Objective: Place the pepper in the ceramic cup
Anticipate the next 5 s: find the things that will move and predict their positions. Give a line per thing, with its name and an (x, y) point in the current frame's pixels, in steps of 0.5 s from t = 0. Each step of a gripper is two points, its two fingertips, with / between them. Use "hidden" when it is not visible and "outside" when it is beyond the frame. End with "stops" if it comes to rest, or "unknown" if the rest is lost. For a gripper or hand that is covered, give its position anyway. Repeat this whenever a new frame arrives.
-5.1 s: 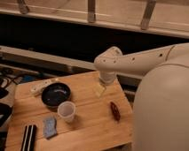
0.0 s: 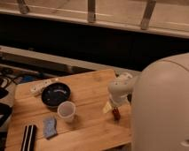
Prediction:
dark red pepper: (115, 111) (111, 110) (107, 108) (104, 106) (100, 105) (96, 103) (92, 101) (88, 99) (84, 98) (81, 96) (77, 94)
robot gripper with yellow fingers: (104, 113)/(120, 107) (101, 111)/(116, 106) (98, 110)/(112, 104) (95, 108)/(108, 103) (93, 107)/(104, 102) (90, 105)/(100, 100) (87, 104)/(96, 99) (84, 103)/(91, 98) (81, 101)/(87, 96) (78, 100)/(83, 95) (75, 98)/(79, 94)

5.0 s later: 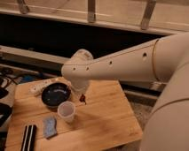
dark red pepper: (77, 94) (76, 96) (76, 97) (75, 98) (75, 100) (74, 101) (74, 102) (73, 104) (73, 105) (73, 106) (72, 108)
robot gripper with yellow fingers: (75, 98)/(79, 94) (75, 100)/(79, 95) (74, 101)/(78, 96) (74, 102)/(78, 98) (73, 104)/(78, 99) (73, 105)/(77, 100) (72, 107)/(77, 102) (71, 108)/(76, 103) (71, 109)/(76, 104) (70, 111)/(75, 106) (70, 112)/(75, 107)

